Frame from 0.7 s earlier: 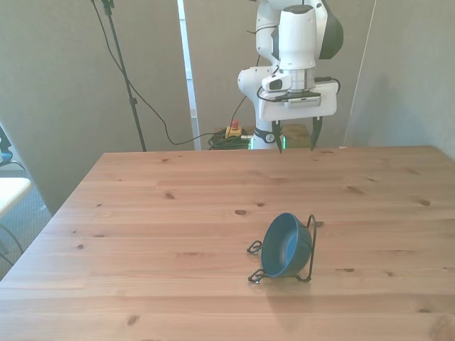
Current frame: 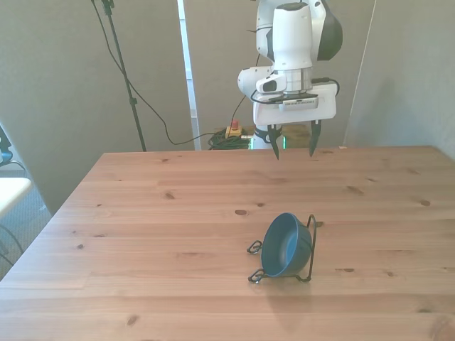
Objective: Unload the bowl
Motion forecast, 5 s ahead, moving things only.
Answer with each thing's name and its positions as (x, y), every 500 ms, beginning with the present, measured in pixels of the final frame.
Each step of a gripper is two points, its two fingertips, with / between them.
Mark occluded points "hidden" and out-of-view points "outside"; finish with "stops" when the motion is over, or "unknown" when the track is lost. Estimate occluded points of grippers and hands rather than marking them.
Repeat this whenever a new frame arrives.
gripper: (279, 156)/(310, 153) (268, 169)/(301, 165) (254, 193)/(289, 185) (264, 203)/(300, 192) (258, 209)/(293, 195) (268, 224)/(300, 204) (268, 231)/(300, 211) (271, 238)/(302, 217) (276, 235)/(299, 219) (280, 224)/(290, 215) (282, 216)/(283, 216)

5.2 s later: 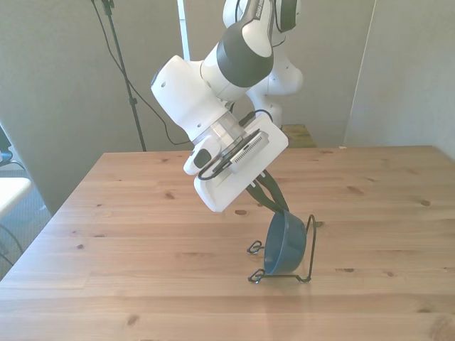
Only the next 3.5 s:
blue bowl: (285, 242) (269, 217) (273, 181) (278, 176) (278, 183) (278, 189) stops
gripper: (283, 213)/(283, 213) (281, 191)/(281, 191) (282, 156)/(282, 156) (291, 159)/(291, 159) (293, 177)/(293, 177) (295, 179)/(295, 179) (293, 182)/(299, 179) (284, 183)/(303, 175)

